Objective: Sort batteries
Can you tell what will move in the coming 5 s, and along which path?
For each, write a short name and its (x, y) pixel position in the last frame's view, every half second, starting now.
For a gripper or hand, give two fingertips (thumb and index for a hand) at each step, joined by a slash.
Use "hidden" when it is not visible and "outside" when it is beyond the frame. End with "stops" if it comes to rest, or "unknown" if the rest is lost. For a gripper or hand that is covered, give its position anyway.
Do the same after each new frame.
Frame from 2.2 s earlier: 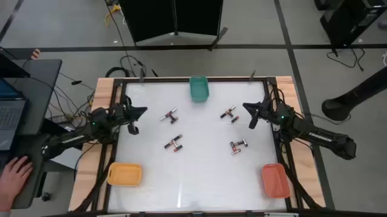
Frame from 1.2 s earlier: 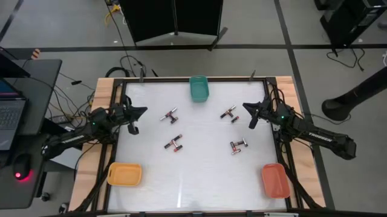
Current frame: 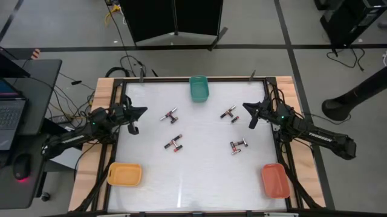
robot's left gripper: (148, 109)/(148, 109) (148, 109)/(148, 109) (147, 108)/(147, 108) (149, 108)/(149, 108) (155, 103)/(155, 103) (161, 112)/(161, 112) (159, 116)/(161, 120) (161, 115)/(163, 119) (161, 116)/(163, 120) (160, 120)/(161, 122) (157, 130)/(158, 132)

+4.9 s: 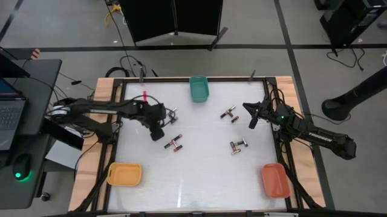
robot's left gripper: (159, 127)/(159, 128) (149, 150)/(150, 151) (131, 171)/(133, 172) (127, 172)/(129, 173) (129, 171)/(131, 172) (129, 172)/(131, 173) (125, 171)/(131, 175) (133, 155)/(139, 160) (164, 136)/(165, 140) (168, 139)/(168, 139) (167, 141)/(168, 143)

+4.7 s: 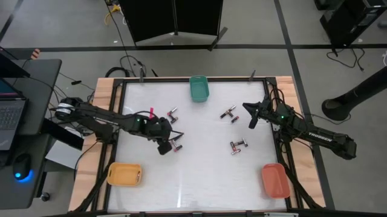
robot's left gripper: (168, 138)/(168, 138) (167, 142)/(169, 146) (167, 140)/(170, 146) (166, 142)/(167, 144) (164, 136)/(165, 137) (178, 110)/(179, 112) (194, 88)/(194, 89) stops

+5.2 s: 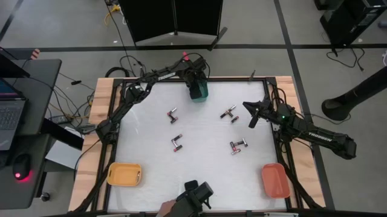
human hand: (176, 201)/(185, 201) (179, 198)/(188, 201) (184, 203)/(192, 206) (190, 205)/(198, 209) outside outside outside outside outside outside outside
robot's left gripper: (196, 90)/(196, 92) (197, 85)/(198, 88) (203, 82)/(203, 84) (212, 79)/(212, 80) (222, 76)/(222, 76) (233, 77)/(233, 77) (227, 91)/(227, 91) (212, 106)/(212, 107) (205, 113)/(205, 114) (182, 117)/(182, 117) (177, 121)/(177, 121)

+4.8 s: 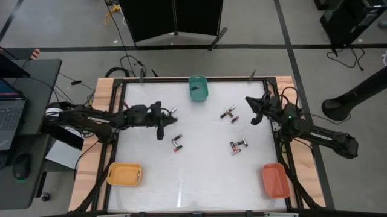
robot's left gripper: (177, 120)/(177, 121) (177, 119)/(177, 119) (178, 117)/(178, 118) (172, 94)/(172, 94) (171, 82)/(171, 82) (176, 76)/(177, 76) (177, 76)/(177, 76) (185, 85)/(185, 86) (193, 116)/(193, 116) (194, 125)/(194, 125) (194, 126)/(194, 126)
robot's right gripper: (245, 98)/(245, 97) (245, 99)/(245, 98) (240, 99)/(240, 99) (238, 98)/(238, 98) (237, 98)/(238, 98) (237, 99)/(237, 99) (234, 101)/(234, 100) (236, 109)/(237, 107) (237, 122)/(238, 117) stops

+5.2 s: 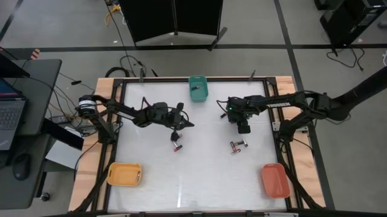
robot's right gripper: (237, 124)/(237, 119) (238, 123)/(237, 121) (239, 126)/(239, 121) (232, 125)/(232, 120) (227, 125)/(227, 120) (227, 128)/(227, 123) (226, 126)/(226, 124) (229, 144)/(230, 142) (261, 179)/(262, 177) (274, 175)/(274, 173) (271, 175)/(271, 172)

